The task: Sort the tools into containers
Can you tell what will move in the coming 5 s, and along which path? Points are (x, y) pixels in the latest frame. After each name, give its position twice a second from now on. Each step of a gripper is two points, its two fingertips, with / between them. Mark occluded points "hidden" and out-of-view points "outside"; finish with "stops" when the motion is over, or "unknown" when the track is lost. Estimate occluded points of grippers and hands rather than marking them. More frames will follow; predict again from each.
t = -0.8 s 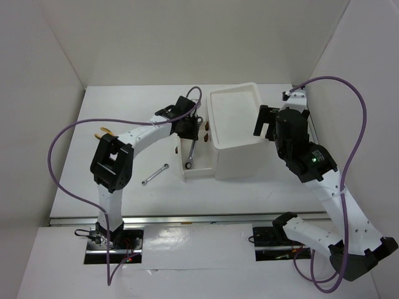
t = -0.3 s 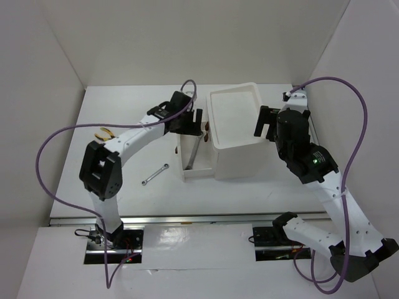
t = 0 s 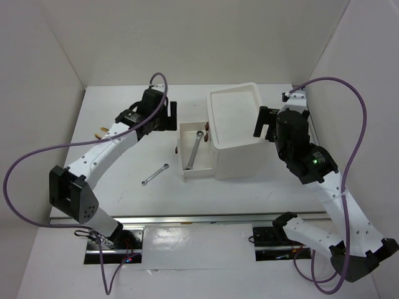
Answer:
small silver wrench: (155, 174) (155, 174) (152, 173) (149, 171) (170, 137) (189, 155) (199, 153) (206, 153) hidden hidden hidden
white drawer: (197, 150) (197, 150) (197, 150) (197, 150) (197, 150) (197, 150) (197, 150) (205, 150) (224, 150) stops
robot's left gripper: (157, 124)/(176, 125) (146, 161)/(164, 165) (153, 170)/(159, 171) (150, 168)/(150, 168) (165, 129)/(165, 129) (185, 140)/(199, 134) (167, 150)/(167, 150) (184, 154)/(184, 154) (206, 149)/(206, 149) (181, 145)/(181, 145) (108, 146)/(118, 135)
robot's right gripper: (260, 121)/(286, 124) (257, 122)/(283, 124) (258, 123)/(285, 124) (260, 123)/(286, 125) (262, 123)/(289, 125) (260, 123)/(287, 125) (260, 123)/(287, 125) (259, 124)/(286, 125) (256, 126)/(283, 127) (252, 127)/(278, 128) (251, 123)/(278, 121)

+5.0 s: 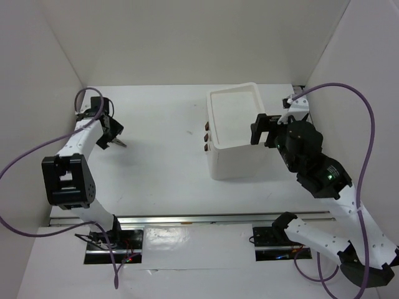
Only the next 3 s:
yellow-handled pliers: (110, 138) (110, 138) (110, 138) (115, 136) (166, 76) (229, 100) (233, 106)
robot's left gripper: (109, 145)/(119, 134) (100, 144)/(107, 133) (99, 146)/(104, 137) (105, 141)/(105, 141) (159, 69)/(159, 69) (234, 92)/(234, 92) (225, 97)/(239, 89)
robot's right gripper: (252, 124)/(278, 122) (237, 135)/(262, 129) (237, 134)/(263, 128) (247, 127)/(274, 123) (250, 129)/(278, 126) (266, 121)/(295, 120) (268, 121)/(297, 120)

